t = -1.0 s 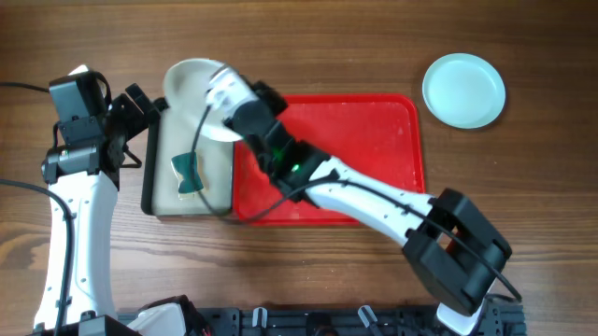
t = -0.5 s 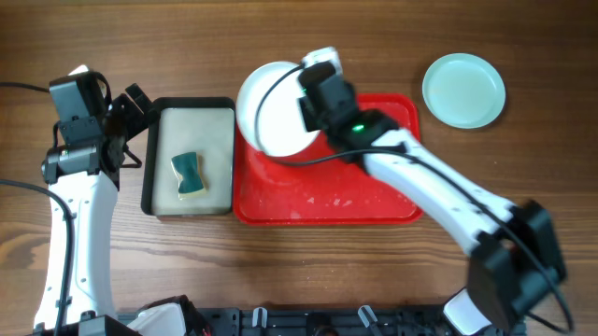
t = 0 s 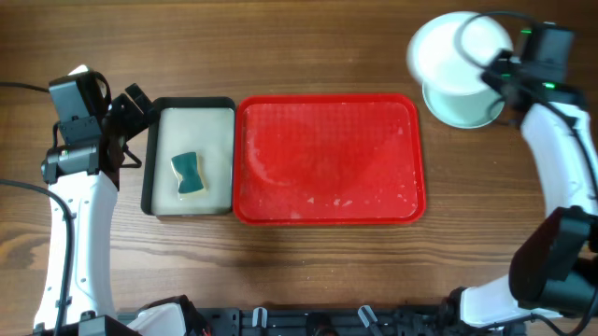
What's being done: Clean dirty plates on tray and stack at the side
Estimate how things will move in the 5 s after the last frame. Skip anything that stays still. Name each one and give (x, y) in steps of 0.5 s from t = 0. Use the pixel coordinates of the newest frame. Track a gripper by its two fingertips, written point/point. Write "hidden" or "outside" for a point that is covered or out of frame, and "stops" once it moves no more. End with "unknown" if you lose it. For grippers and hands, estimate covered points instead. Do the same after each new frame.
white plate: (460, 53) (464, 71) (463, 89) stops
robot's right gripper: (504, 69)/(504, 69) (521, 98)/(521, 99) (483, 94)/(503, 109) (396, 85)/(437, 80) (377, 97)/(417, 89) (377, 97)/(417, 89) (367, 68)/(416, 50) (400, 73)/(462, 51) (427, 155)/(491, 138) (433, 167)/(490, 157) (419, 176)/(472, 165)

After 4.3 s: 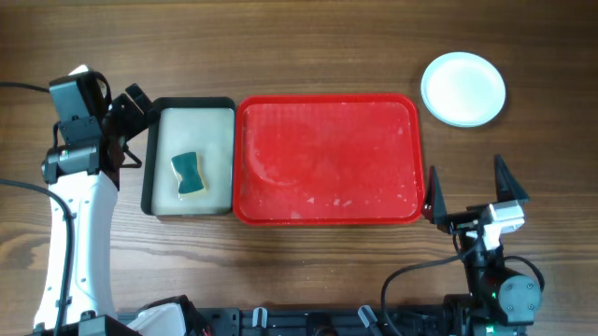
robot's left gripper: (102, 126)/(144, 99) (102, 126)/(144, 99) (102, 126)/(144, 99) (102, 125)/(144, 98) (50, 124)/(104, 94) (99, 222)/(152, 194) (109, 225)/(163, 207) (114, 172)/(167, 167) (141, 168)/(188, 165) (159, 181)/(202, 175) (156, 179)/(204, 176)
robot's right gripper: (433, 166)/(493, 155) (419, 176)/(472, 165) stops

